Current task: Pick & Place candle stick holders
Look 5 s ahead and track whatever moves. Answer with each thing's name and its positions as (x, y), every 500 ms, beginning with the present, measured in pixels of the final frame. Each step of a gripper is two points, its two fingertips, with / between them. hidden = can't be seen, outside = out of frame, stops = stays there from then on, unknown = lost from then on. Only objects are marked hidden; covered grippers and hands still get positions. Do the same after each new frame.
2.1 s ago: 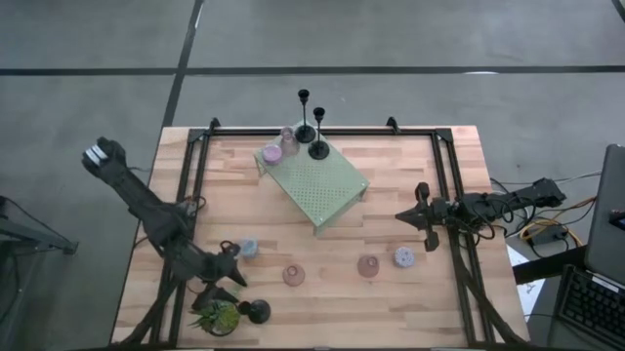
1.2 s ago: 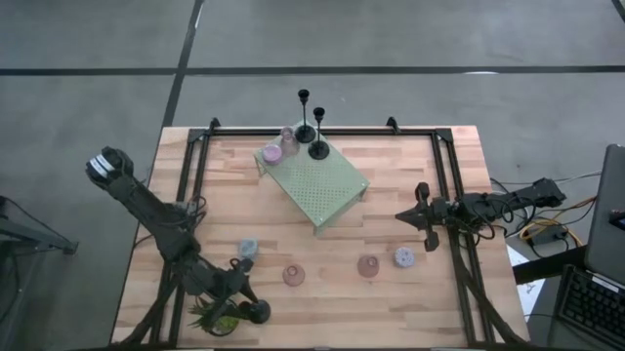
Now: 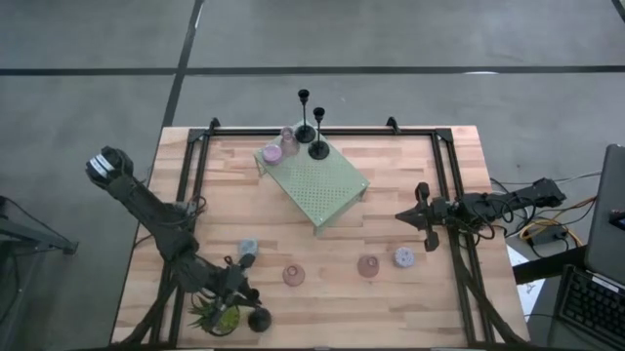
black metal candlestick holder: (257, 310) (274, 292) (300, 214) (322, 170) (329, 159) (335, 149) stops
robot's left gripper: (261, 306)/(260, 308) (271, 280)/(270, 283) (295, 199)/(296, 201) (320, 155)/(321, 156) (339, 138)/(340, 140) (336, 135)/(337, 136) (339, 137)/(341, 139) (339, 141)/(342, 144) (333, 148)/(337, 154) (314, 177)/(316, 185) (299, 229)/(299, 239)

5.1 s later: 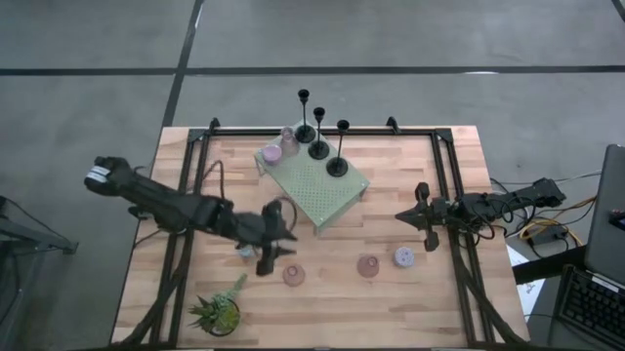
pink glass candle holder: (293, 275) (293, 275) (293, 275) (293, 275) (293, 275) (292, 273) (290, 271) (290, 261) (293, 223) (296, 184) (291, 166)
robot's left gripper: (298, 239)/(297, 251) (298, 256)/(296, 279) (296, 263)/(294, 285) (296, 264)/(294, 285) (296, 266)/(295, 282) (295, 264)/(294, 277) (296, 264)/(295, 277) (296, 260)/(295, 274) (295, 216)/(298, 229) (292, 168)/(299, 178) (286, 147)/(295, 156)

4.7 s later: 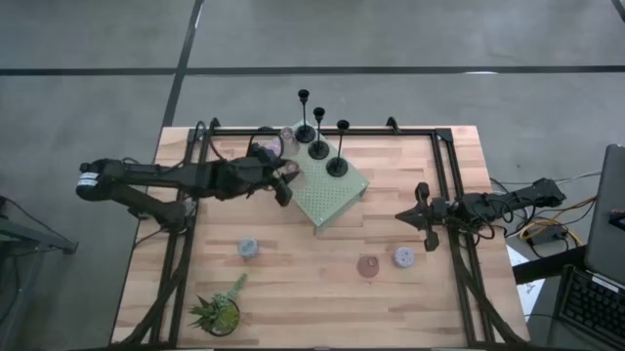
pink glass candle holder: (295, 175) (292, 163) (301, 164) (306, 162) stops
robot's left gripper: (290, 158)/(298, 168) (287, 147)/(295, 155) (297, 149)/(305, 157) (302, 148)/(311, 156) (302, 145)/(310, 153) (301, 144)/(309, 151) (301, 145)/(310, 153) (300, 146)/(312, 158) (298, 143)/(311, 157) (316, 179)/(321, 200) (335, 233)/(333, 258)

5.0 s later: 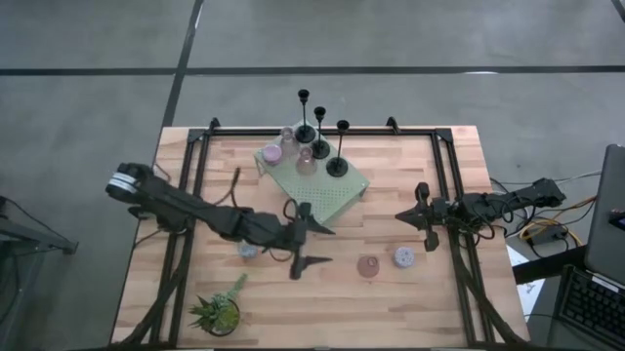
robot's left gripper: (335, 233)/(333, 258) (350, 242)/(348, 266) (363, 238)/(362, 264) (364, 242)/(362, 266) (362, 244)/(360, 267) (374, 244)/(373, 266) (375, 251)/(373, 272) stops

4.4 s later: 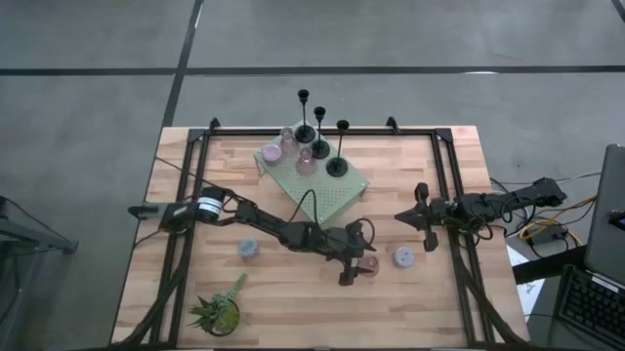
pink glass candle holder: (368, 266) (368, 266) (368, 265) (368, 264) (348, 233) (329, 204) (321, 184) (320, 179) stops
robot's left gripper: (376, 252)/(374, 273) (377, 253)/(375, 271) (377, 257)/(376, 267) (377, 257)/(376, 268) (367, 236)/(366, 248) (334, 187)/(337, 199) (318, 167)/(326, 175) (319, 164)/(326, 171) (320, 162)/(328, 169) stops

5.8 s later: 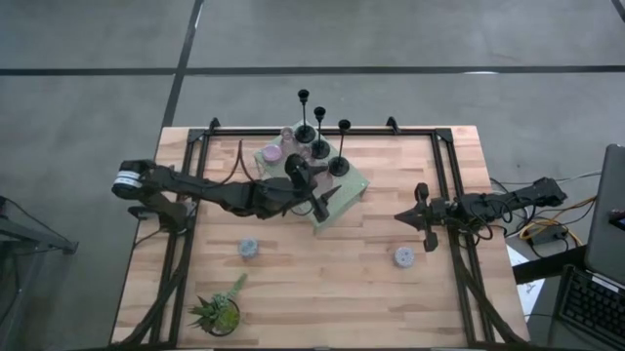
robot's left gripper: (328, 166)/(339, 183) (328, 199)/(335, 219) (315, 245)/(316, 254) (296, 250)/(296, 250) (267, 237)/(267, 238) (259, 242)/(259, 242) (252, 239)/(252, 240) stops
robot's right gripper: (395, 217)/(395, 217) (395, 217)/(395, 217) (395, 217)/(395, 217) (395, 217)/(395, 217) (395, 217)/(395, 217) (398, 213)/(398, 213) (402, 209)/(402, 209) (398, 224)/(397, 222) (390, 238)/(388, 226) (396, 260)/(394, 239) (403, 260)/(403, 236)

